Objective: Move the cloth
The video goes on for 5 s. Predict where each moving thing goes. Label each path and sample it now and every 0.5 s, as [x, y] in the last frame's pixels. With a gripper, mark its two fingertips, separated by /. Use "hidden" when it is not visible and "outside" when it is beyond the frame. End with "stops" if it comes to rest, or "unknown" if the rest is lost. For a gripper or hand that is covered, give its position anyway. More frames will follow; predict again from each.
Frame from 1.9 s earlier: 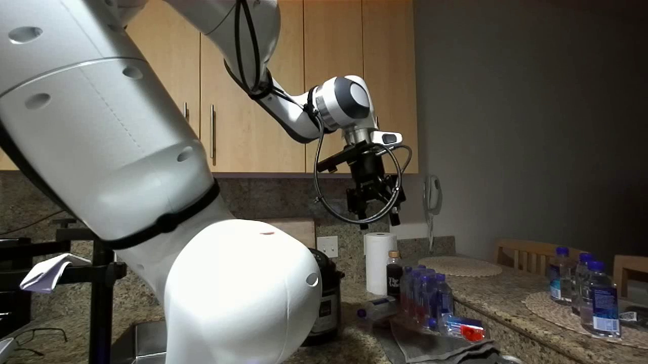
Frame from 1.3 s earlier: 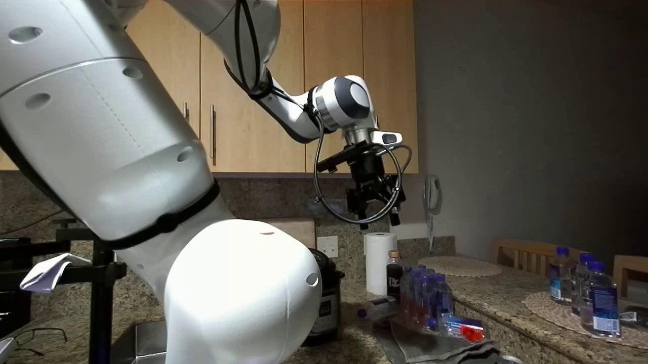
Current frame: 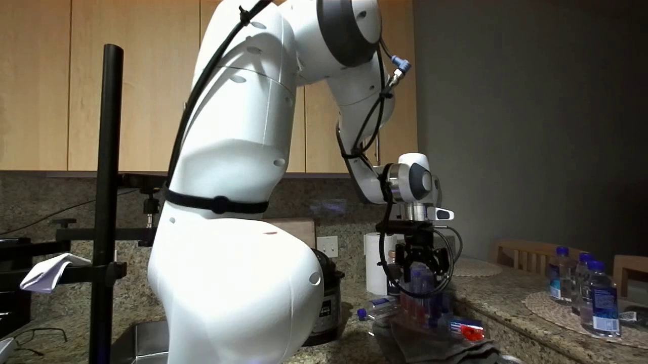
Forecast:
gripper: [437, 288]/[409, 282] [426, 301]/[401, 291] [424, 327]/[402, 312] [415, 351]/[399, 330] outside/[407, 341] outside/[406, 351] [416, 363]/[405, 344] [408, 352]/[403, 345] [408, 352]/[407, 349] [410, 337]/[409, 335] [426, 327]/[424, 325]

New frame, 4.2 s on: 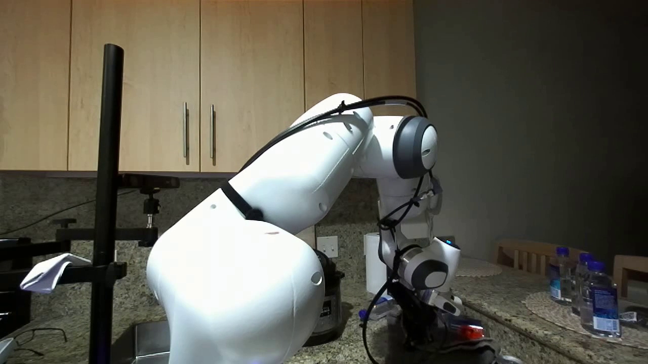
grey cloth: [433, 346] [436, 344] [439, 343] [445, 344] [442, 343] [442, 335] [458, 329] [485, 324] [504, 319] [510, 314] [516, 309]
gripper: [409, 348]/[407, 346] [413, 330]/[411, 328] [438, 329]/[437, 327] [441, 340]/[440, 338] [438, 332]/[436, 330] [445, 304]/[443, 302] [468, 284]/[466, 283] [494, 269]/[491, 268] [509, 253]/[506, 252] [521, 225]/[517, 224] [508, 223]/[504, 222]

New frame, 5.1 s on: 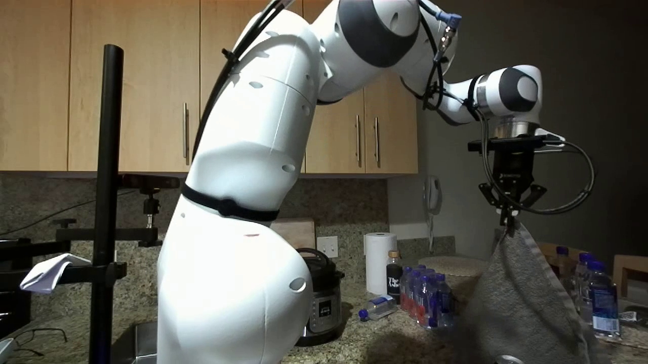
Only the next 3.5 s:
grey cloth: [517, 307] [506, 327] [495, 348] [489, 361] stops
gripper: [510, 226]/[506, 226] [500, 260]/[496, 259] [469, 304]/[464, 302] [477, 316]/[449, 302] [492, 315]/[444, 294] [502, 302]/[451, 286] [500, 272]/[453, 263] [507, 261]/[463, 252]

